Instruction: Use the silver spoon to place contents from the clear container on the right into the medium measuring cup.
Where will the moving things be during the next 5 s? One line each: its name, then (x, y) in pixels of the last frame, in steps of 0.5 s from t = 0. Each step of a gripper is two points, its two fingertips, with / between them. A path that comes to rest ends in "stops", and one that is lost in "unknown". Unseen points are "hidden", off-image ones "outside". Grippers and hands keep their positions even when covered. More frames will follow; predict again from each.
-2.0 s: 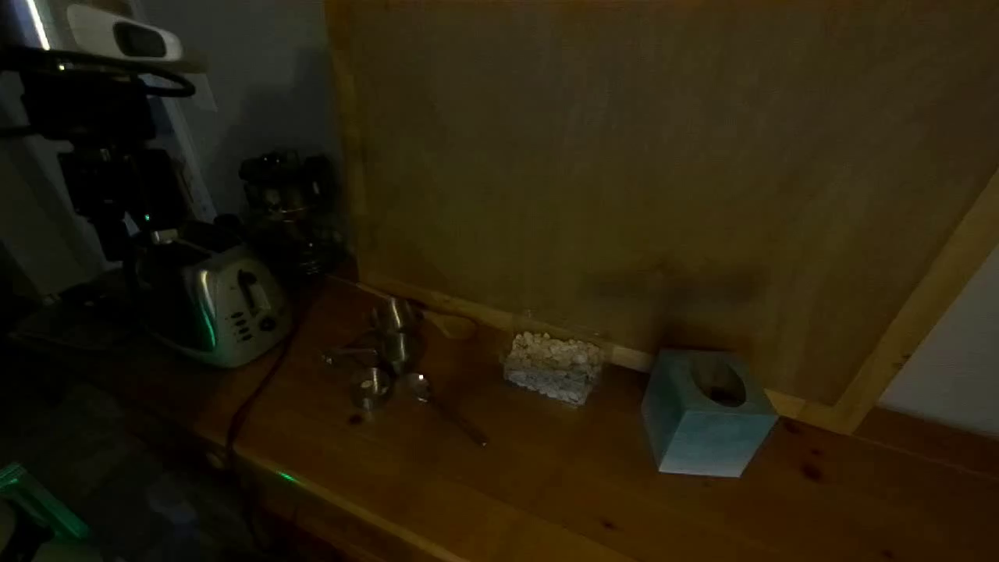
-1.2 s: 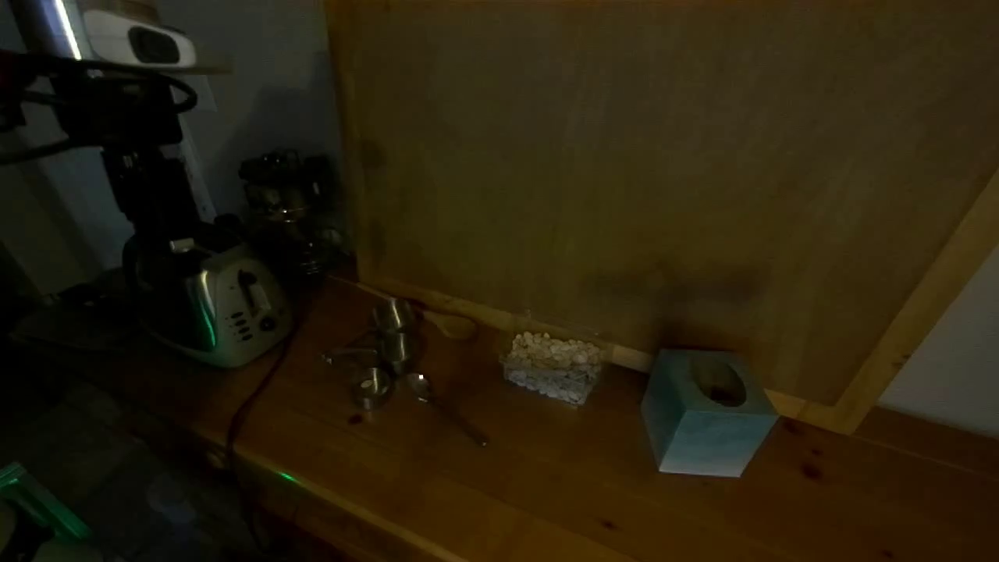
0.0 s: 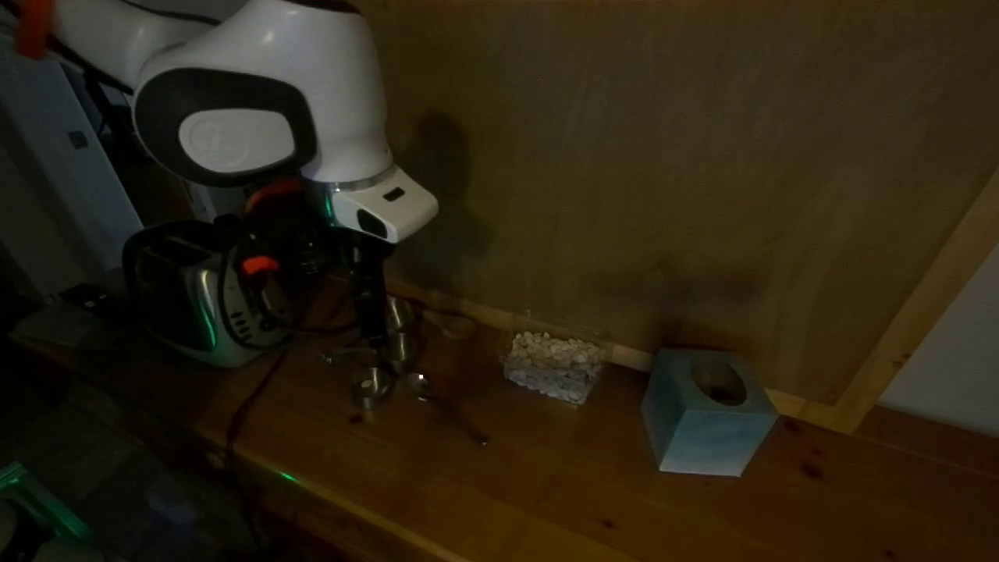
gripper: (379, 344)/(376, 298) (398, 362)/(408, 313) (441, 382)/(462, 337) (445, 381)/(466, 337) (444, 383)/(466, 340) (432, 410)/(460, 368) (426, 421)/(457, 381) (438, 425)/(460, 397) (446, 424)/(467, 400) (452, 431)/(479, 401) (462, 432)/(478, 417)

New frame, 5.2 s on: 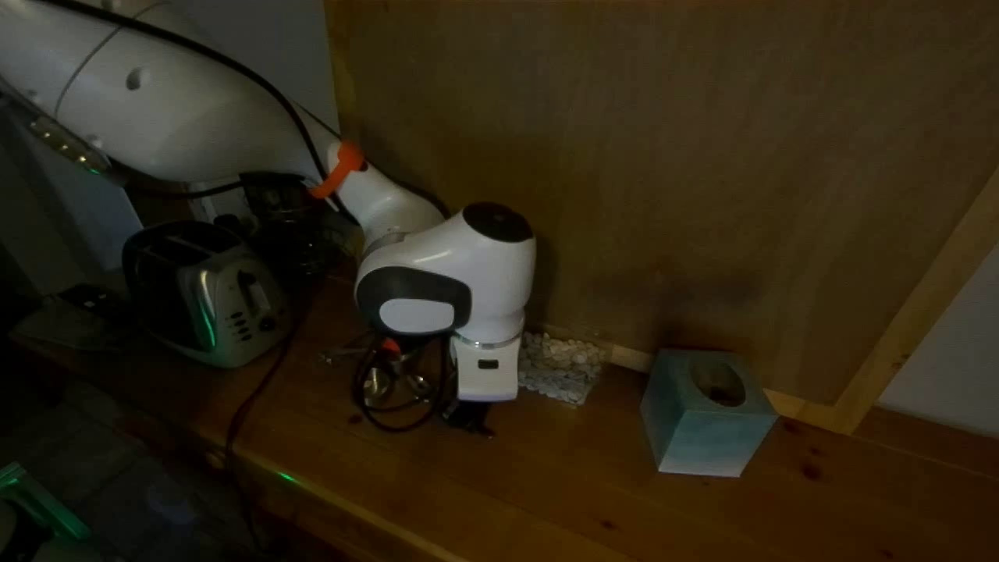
silver spoon: (451, 406) (456, 406) (456, 406) (456, 408) (461, 403) (485, 371) (517, 335) (538, 322) (557, 330) (577, 339) (582, 345)
gripper: (468, 429)/(475, 422) (467, 431)/(481, 417) (443, 433)/(470, 409) (456, 424)/(462, 418) (464, 422)/(468, 419) (486, 391)/(489, 388) (535, 330)/(538, 326) (546, 323)/(549, 319) (571, 338)/(574, 334) (590, 337)/(592, 332) (592, 342)/(594, 338)

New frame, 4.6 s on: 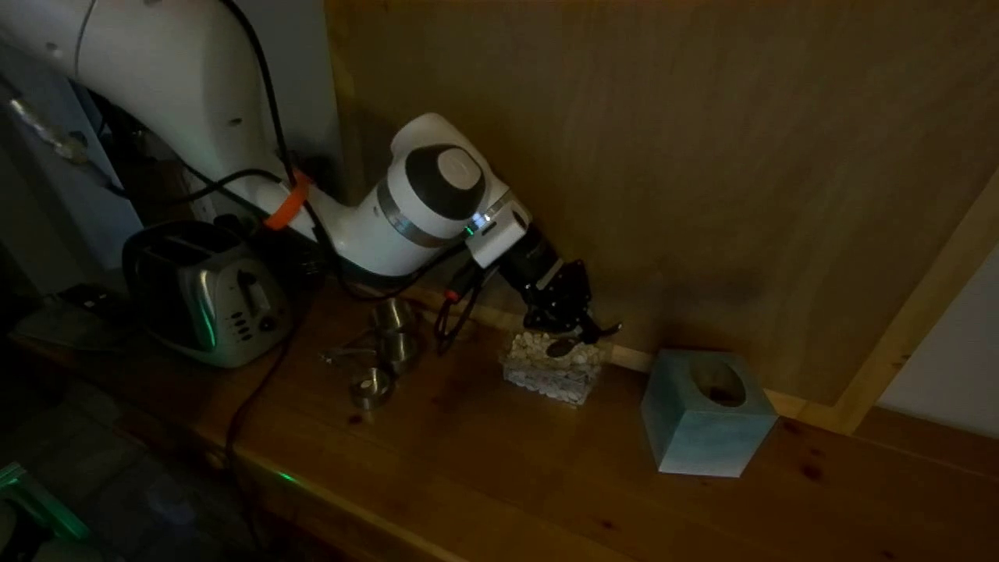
silver spoon: (581, 340) (582, 346) (575, 349) (568, 352) (570, 359) (567, 367) (559, 365) (560, 363) (564, 361) (551, 355) (528, 348)
gripper: (591, 337)/(593, 333) (591, 342)/(593, 338) (582, 344)/(584, 340) (575, 347)/(577, 343) (580, 359)/(583, 355) (576, 369)/(579, 365) (574, 371)/(577, 368) (574, 370)/(577, 367) (578, 368)/(581, 364) (576, 358)/(579, 354) (543, 353)/(545, 350)

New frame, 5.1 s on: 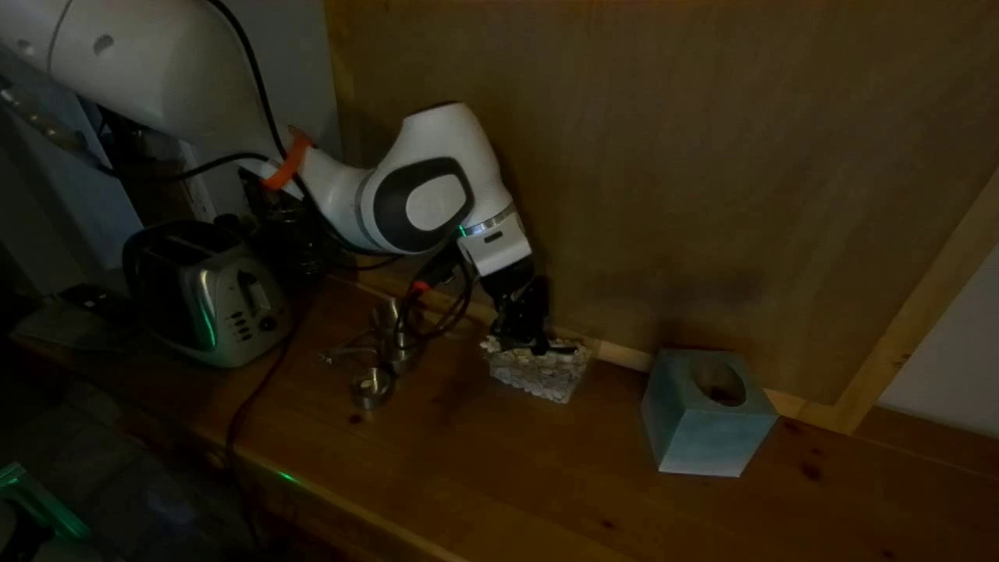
silver spoon: (523, 347) (500, 333) (469, 335) (445, 333) (434, 333) (432, 327) stops
gripper: (539, 351)/(541, 348) (515, 335)/(517, 331) (484, 339)/(486, 335) (460, 335)/(461, 331) (451, 334)/(452, 330) (443, 331)/(443, 327) (439, 319)/(438, 315) stops

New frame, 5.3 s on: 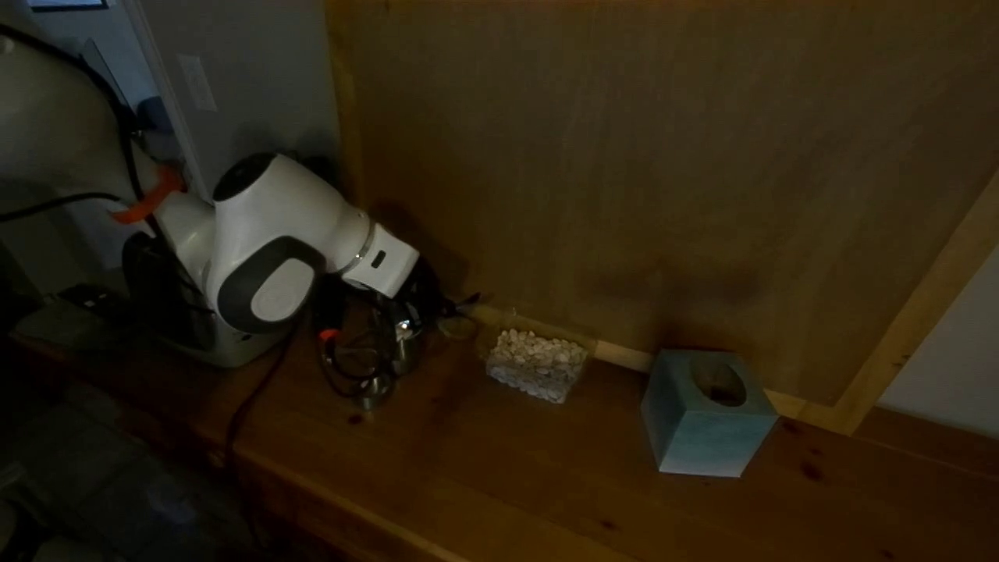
gripper: (448, 312)/(448, 308) (447, 313)/(446, 309) (455, 317)/(454, 313) (455, 324)/(455, 320) (425, 309)/(424, 305) (435, 306)/(434, 302) (448, 311)/(447, 307) stops

